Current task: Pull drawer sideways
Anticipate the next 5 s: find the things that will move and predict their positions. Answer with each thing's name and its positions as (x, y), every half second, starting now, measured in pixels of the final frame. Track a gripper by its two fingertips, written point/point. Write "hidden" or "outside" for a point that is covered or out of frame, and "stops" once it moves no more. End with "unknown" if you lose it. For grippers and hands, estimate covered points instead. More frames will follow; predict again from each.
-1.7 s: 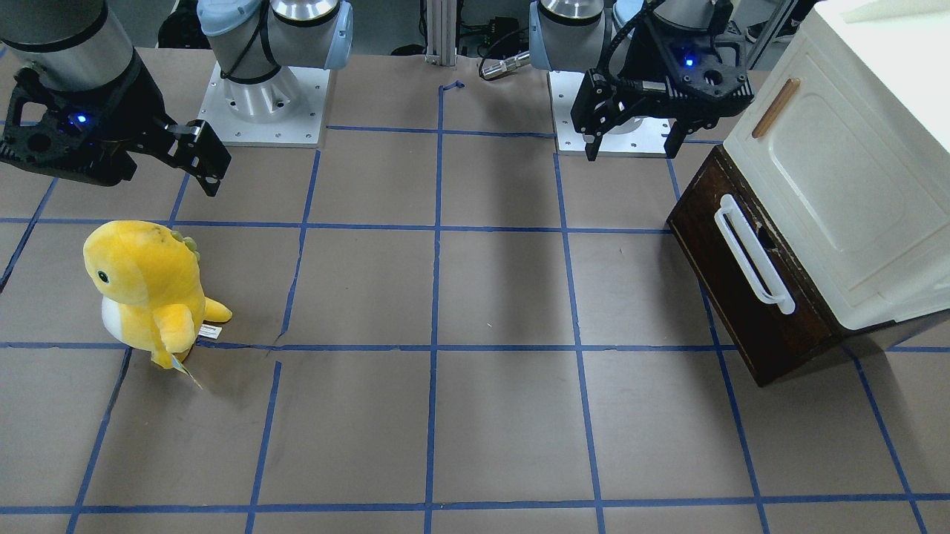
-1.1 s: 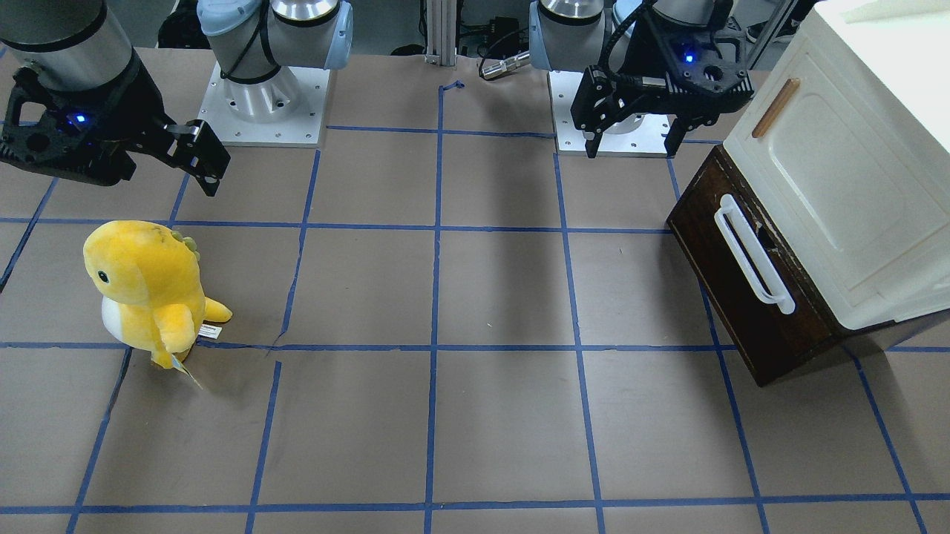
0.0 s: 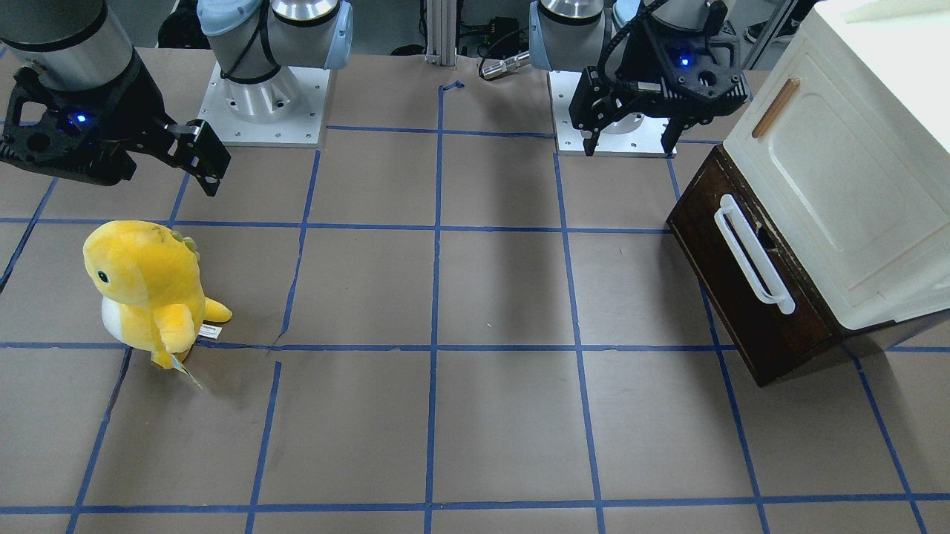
robot's left gripper: (659, 153)/(589, 158) (647, 166)/(580, 172) (640, 194)/(579, 204) (666, 203)/(615, 213) (700, 221)/(658, 223) (734, 229)/(694, 230) (750, 230)/(711, 233) (743, 232)/(729, 233) (742, 232)/(729, 234) (738, 233)/(725, 235) (729, 235)/(717, 236)

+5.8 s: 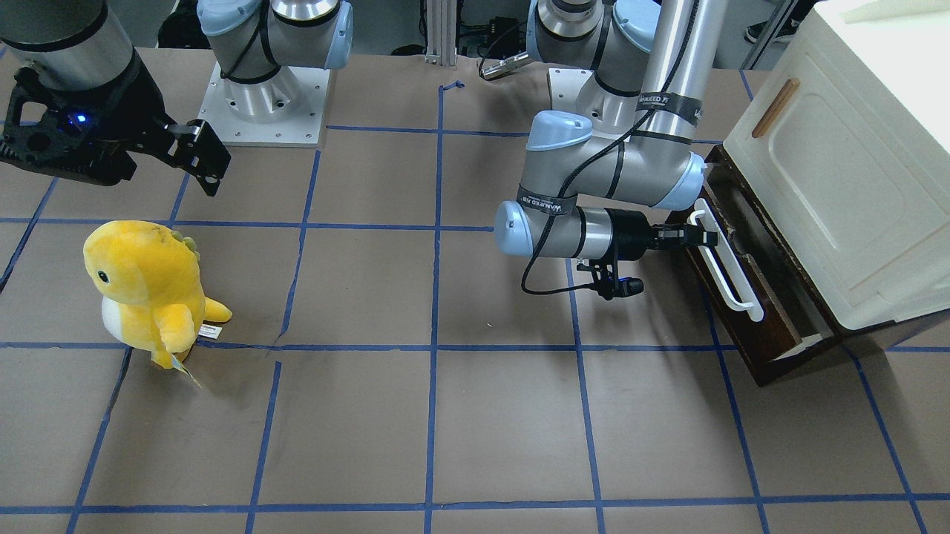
dark wooden drawer with white handle: (803, 257) (794, 258) (785, 260) (776, 261) (768, 263) (760, 264) stops
robot's left gripper: (716, 237)/(705, 238) (708, 239)/(697, 240) (698, 240)/(687, 241) (686, 245)/(676, 246) (678, 246)/(668, 247) (677, 244)/(662, 246) (668, 232)/(626, 243) (621, 199)/(560, 210) (635, 161)/(566, 162) (651, 148)/(581, 147) (662, 158)/(590, 157)

